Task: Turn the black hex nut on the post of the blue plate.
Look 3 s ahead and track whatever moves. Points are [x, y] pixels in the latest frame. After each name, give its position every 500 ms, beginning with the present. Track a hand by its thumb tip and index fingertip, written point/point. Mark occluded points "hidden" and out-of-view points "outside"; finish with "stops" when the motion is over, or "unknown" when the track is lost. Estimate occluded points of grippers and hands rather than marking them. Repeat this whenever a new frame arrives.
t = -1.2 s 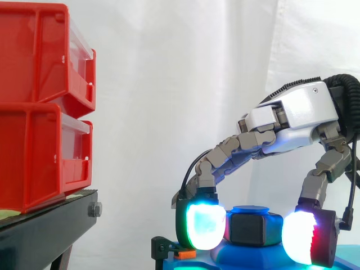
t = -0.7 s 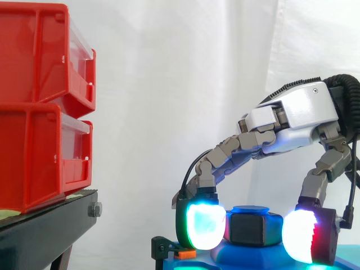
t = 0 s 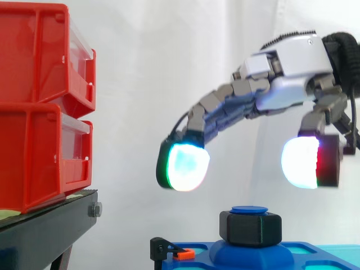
five-fingered robot hand: [298, 175]/[184, 179] [354, 108]/[243, 147] [357, 123]/[276, 136] [359, 137]/[309, 125] [359, 149]/[324, 121] [359, 155]/[321, 125] [359, 155]/[321, 125]

